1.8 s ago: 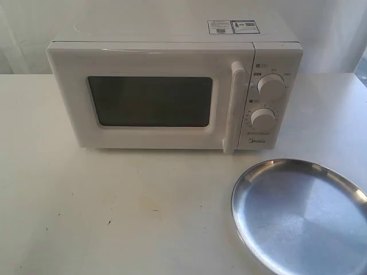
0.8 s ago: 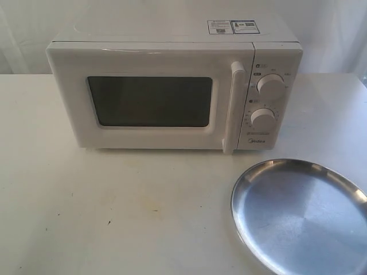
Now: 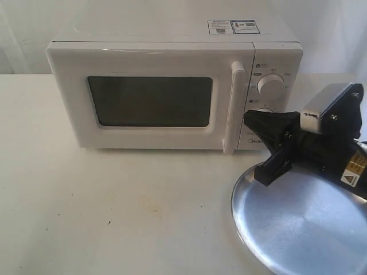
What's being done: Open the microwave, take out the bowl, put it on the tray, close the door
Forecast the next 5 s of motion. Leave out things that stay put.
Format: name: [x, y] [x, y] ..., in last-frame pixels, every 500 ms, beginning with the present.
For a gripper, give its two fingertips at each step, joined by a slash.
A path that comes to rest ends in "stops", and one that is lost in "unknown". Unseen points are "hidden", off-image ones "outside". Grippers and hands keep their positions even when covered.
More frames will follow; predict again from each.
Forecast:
white microwave door: [152, 97] [152, 97] [152, 97] [152, 97] [152, 97] [152, 97] [152, 97] [151, 97] [148, 106] [146, 116] [147, 112]
robot's right gripper: [245, 116]/[245, 116] [255, 120]/[255, 120] [254, 113]/[254, 113] [233, 122]/[246, 107] [229, 114]/[241, 100] [225, 108]/[232, 101] [223, 111]/[229, 104] [221, 112]/[227, 106] [206, 151]/[207, 142] [206, 150]/[207, 143] [204, 155]/[211, 133]

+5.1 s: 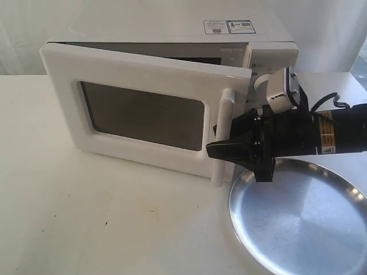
white microwave door: [147, 112] [146, 117] [146, 117] [125, 128] [90, 145] [55, 162] [40, 169] stops
cream ceramic bowl: hidden hidden hidden hidden hidden [147, 96] [147, 96] [147, 96] [147, 95] [153, 89] [163, 113]
robot's right gripper: [204, 153]/[211, 134] [231, 166]/[239, 154] [277, 110]/[277, 110] [227, 109]/[227, 109] [188, 138]/[188, 138] [173, 136]/[173, 136] [146, 135]/[147, 133] [132, 110]/[146, 88] [136, 113]/[148, 96] [138, 108]/[139, 106] [133, 135]/[135, 132]

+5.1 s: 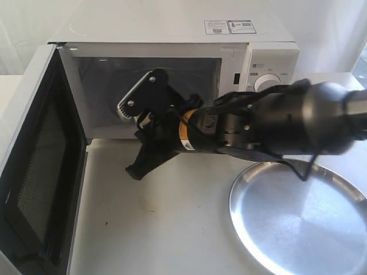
white microwave door: [39, 169] [39, 169] [39, 169] [39, 169] [39, 169] [39, 169] [39, 169] [39, 169] [39, 169] [56, 162] [129, 128]
cream ceramic bowl: [165, 117] [263, 168] [306, 210] [309, 219] [311, 223] stops
robot's right gripper: [141, 136]/[144, 133] [232, 181]/[235, 178] [274, 220]/[277, 218] [279, 230]/[282, 227] [259, 228]/[270, 219] [175, 152]/[175, 152] [74, 209]/[74, 208] outside outside outside [78, 113]/[78, 113]

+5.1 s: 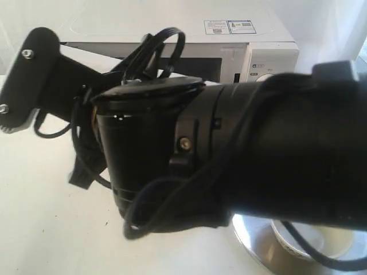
white microwave door: [143, 121] [149, 104] [149, 100] [149, 98] stops
robot's right gripper: [101, 105]/[101, 105] [177, 99]/[177, 99] [198, 89]/[198, 89] [199, 91]/[199, 91] [166, 111]/[166, 111] [239, 131]/[239, 131] [322, 142]/[322, 142] outside outside outside outside

